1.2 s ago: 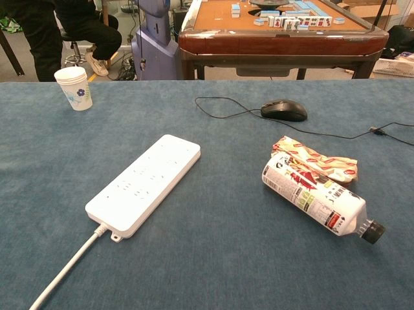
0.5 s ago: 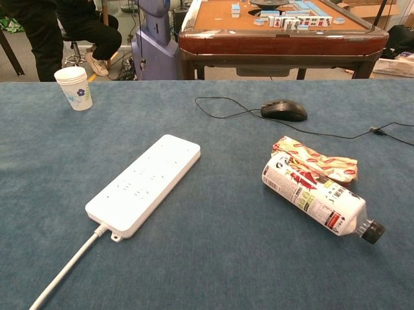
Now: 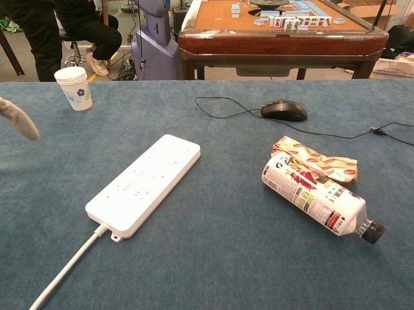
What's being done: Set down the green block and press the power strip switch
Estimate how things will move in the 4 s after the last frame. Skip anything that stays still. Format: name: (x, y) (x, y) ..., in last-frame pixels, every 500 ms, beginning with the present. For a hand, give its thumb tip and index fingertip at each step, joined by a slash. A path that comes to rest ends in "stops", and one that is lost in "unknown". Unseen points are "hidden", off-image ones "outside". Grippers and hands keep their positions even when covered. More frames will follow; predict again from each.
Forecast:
robot hand: (0, 159)/(36, 138) (48, 186)/(95, 162) (74, 205)/(117, 181) (80, 215)/(119, 192) (80, 219)/(117, 198) (81, 220)/(118, 201) (82, 221)/(118, 203) (81, 214)/(117, 192) (62, 179)/(107, 148)

